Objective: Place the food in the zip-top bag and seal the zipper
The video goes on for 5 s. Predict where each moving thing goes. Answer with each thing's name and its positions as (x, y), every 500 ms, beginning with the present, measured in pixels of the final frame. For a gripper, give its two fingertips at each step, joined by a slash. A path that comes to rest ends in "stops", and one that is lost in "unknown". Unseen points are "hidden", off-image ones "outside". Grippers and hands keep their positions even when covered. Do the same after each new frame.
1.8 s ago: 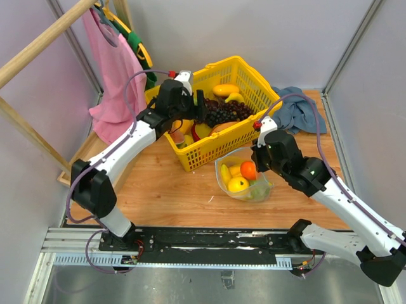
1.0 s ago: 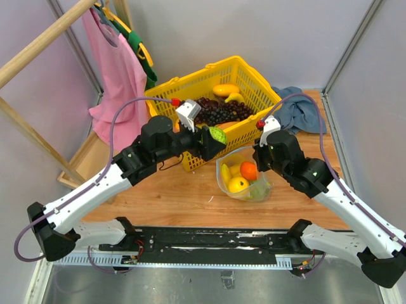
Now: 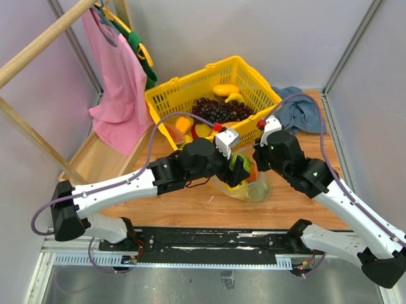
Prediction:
clear zip-top bag: (243, 176) (243, 176) (243, 176) (244, 176) (244, 176) (244, 175) (238, 172) (231, 169) (230, 169) (228, 170) (225, 171)
bumpy green custard apple: (240, 164) (240, 170) (238, 169) (236, 166) (234, 165) (232, 163) (226, 160) (220, 157) (219, 159) stops
round orange fruit: (249, 170) (249, 170) (250, 170) (250, 170) (251, 170) (251, 169) (245, 166) (238, 164) (237, 165) (235, 168) (233, 171)
round yellow fruit: (239, 186) (239, 186) (238, 186) (238, 186) (236, 184) (235, 183) (228, 180) (221, 178) (219, 179) (217, 181) (212, 180)
robot's left gripper: (236, 160)/(250, 173) (234, 164)/(249, 180) (229, 159)/(245, 173) (223, 151)/(244, 166) (209, 154)/(232, 165) (215, 174)/(215, 174) (222, 162)/(222, 162) (216, 161)/(216, 161) (217, 160)/(217, 160) (205, 163)/(206, 163) (208, 156)/(208, 156)
robot's right gripper: (254, 155)/(254, 155) (254, 155)/(254, 155) (254, 155)/(254, 155) (253, 156)/(254, 156) (254, 156)/(254, 156) (254, 156)/(254, 156) (260, 155)/(261, 155) (250, 151)/(257, 148) (246, 128)/(258, 122) (246, 104)/(258, 99) (230, 93)/(238, 88)

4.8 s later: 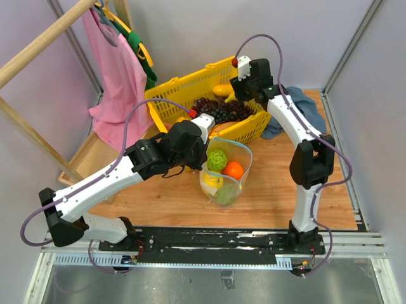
clear zip-top bag: (225, 171) (224, 170) (222, 170) (222, 170) (219, 170) (216, 175) (205, 177) (199, 177) stops
bumpy green custard apple: (216, 160) (216, 159) (216, 157) (215, 158) (213, 158) (212, 164) (207, 166) (204, 167) stops
yellow banana: (235, 99) (235, 99) (235, 99) (236, 100) (238, 102) hidden (259, 122) stops
yellow-orange mango: (226, 90) (224, 90) (223, 89) (223, 88) (227, 90) (249, 103) hidden (250, 104) stops
yellow plastic basket: (213, 112) (213, 111) (212, 110) (212, 110) (214, 111) (226, 118) stops
round orange fruit: (233, 171) (232, 170) (232, 169) (232, 168) (230, 168) (229, 176) (216, 183) (210, 187) stops
round yellow fruit: (213, 181) (212, 179) (211, 177) (211, 177) (209, 179) (204, 183) (193, 180) (187, 178) stops
robot's left gripper: (207, 158)/(207, 158) (210, 157)/(210, 157) (208, 155)/(208, 155) (206, 154)/(206, 154) (199, 154)/(200, 154) (190, 152)/(190, 152) (190, 148)/(190, 148) (189, 145)/(189, 145) (188, 147)/(188, 147) stops
robot's right gripper: (236, 96)/(245, 91) (224, 95)/(234, 87) (225, 92)/(227, 90) (234, 95)/(234, 95) (247, 113)/(248, 112) (252, 140)/(255, 139) (247, 116)/(259, 110) (250, 112)/(265, 105) (250, 116)/(263, 111) (252, 117)/(266, 113) (248, 124)/(266, 123)

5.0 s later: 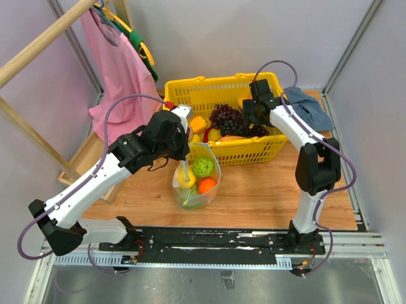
yellow banana: (257, 123) hidden hidden hidden (224, 121) (217, 135) (208, 151) (195, 177) (194, 182) (198, 181) (201, 179)
robot's right gripper: (248, 124)/(266, 123) (258, 120)/(264, 120) (262, 114)/(269, 114) (258, 105)/(265, 103) (233, 121)/(237, 117) (223, 138)/(225, 133) (215, 155)/(216, 150) (200, 178)/(200, 173) (195, 186)/(196, 175) (206, 169)/(213, 156) (214, 168)/(216, 166)

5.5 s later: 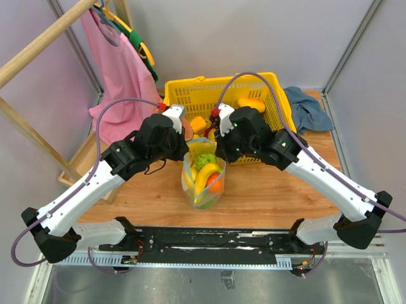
clear zip-top bag: (203, 173) (209, 172) (210, 172) (210, 173) (210, 174) (222, 177) (233, 179) (226, 178) (221, 176) (214, 172) (205, 172)
bumpy green custard apple: (206, 162) (211, 161) (207, 161) (206, 161) (206, 162) (213, 168) (220, 173) (214, 172) (207, 171) (200, 171) (191, 172)
yellow banana: (205, 178) (213, 177) (214, 176) (214, 177) (214, 179) (226, 178) (237, 176) (230, 177) (224, 176) (218, 171) (209, 170)
round orange fruit: (214, 183) (223, 179) (223, 175) (223, 175) (223, 178) (232, 173) (241, 169) (237, 170) (230, 170) (220, 166) (210, 165)
round yellow fruit: (192, 177) (200, 178) (201, 180) (201, 181) (199, 181) (215, 185) (231, 188) (223, 189) (217, 187) (212, 186) (203, 185)
robot's left gripper: (188, 148)/(188, 148) (192, 149)/(192, 150) (194, 154)/(194, 154) (194, 154)/(194, 154) (194, 153)/(194, 153) (190, 155)/(192, 155) (188, 151)/(199, 155) (194, 164)/(210, 170) (201, 170)/(202, 170) (194, 163)/(194, 163) (184, 163)/(184, 163)
robot's right gripper: (215, 154)/(216, 154) (220, 150)/(220, 150) (215, 141)/(216, 141) (213, 141)/(217, 137) (226, 159)/(240, 150) (235, 161)/(235, 160) (228, 153)/(229, 152) (227, 151)/(227, 150) (224, 155)/(225, 154) (235, 169)/(244, 158) (236, 179)/(243, 169)

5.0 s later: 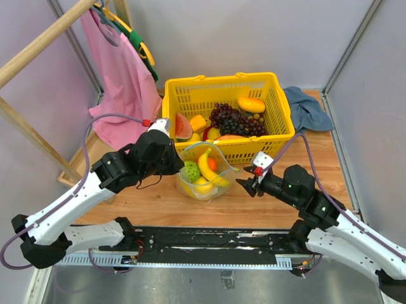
clear zip-top bag: (205, 172) (195, 169) stops
bumpy green custard apple: (190, 172) (181, 167) (180, 163) stops
yellow banana: (209, 170) (199, 170) stops
yellow-orange mango: (251, 105) (251, 105) (251, 105) hidden hidden hidden hidden hidden (219, 115) (201, 146) (203, 158)
round yellow fruit: (202, 185) (192, 183) stops
robot's left gripper: (183, 163)/(183, 163) (171, 158)/(171, 158) (170, 149)/(170, 149) stops
robot's right gripper: (235, 179)/(242, 169) (228, 165)/(235, 153) (240, 128)/(251, 120) (245, 113)/(257, 104) (245, 111)/(256, 99) (247, 109)/(255, 99) (247, 102)/(257, 93) (239, 102)/(251, 94) (210, 123)/(220, 111) (195, 156)/(201, 142) (199, 166)/(206, 152)

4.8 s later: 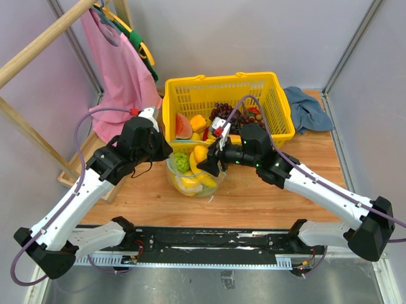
clear zip-top bag: (195, 169) (195, 169) (194, 169) (195, 168) (200, 169) (204, 170) (206, 171) (208, 171) (210, 172) (212, 172) (213, 172)
bumpy green custard apple: (180, 162) (180, 162) (180, 162) (180, 163) (186, 166) (190, 168) (192, 169) (193, 169) (195, 170) hidden hidden
yellow banana: (198, 168) (197, 168) (197, 168) (197, 166) (201, 165) (204, 166) (205, 167) (207, 167) (210, 168) (214, 170) (218, 171)
yellow-orange mango: (202, 157) (205, 160) (207, 163) (208, 162) (214, 162) (217, 163) (219, 164) (221, 164) stops
round yellow fruit: (190, 181) (190, 181) (190, 181) (192, 181) (200, 181) (204, 183) (206, 184) stops
robot's left gripper: (171, 149)/(171, 149) (171, 149)/(171, 149) (172, 149)/(172, 149) (171, 149)/(171, 149) (169, 156)/(169, 156) (175, 142)/(183, 142) (212, 154)/(216, 155) (215, 162)/(219, 162) (206, 154)/(215, 157) (216, 167)/(223, 171) (219, 172)/(219, 172)
robot's right gripper: (197, 165)/(203, 152) (202, 165)/(212, 147) (213, 174)/(222, 156) (221, 173)/(221, 172) (225, 165)/(226, 164) (227, 166)/(227, 165) (227, 166)/(228, 165) (231, 166)/(231, 165) (230, 164)/(230, 163) (227, 165)/(228, 164) (231, 172)/(236, 160)

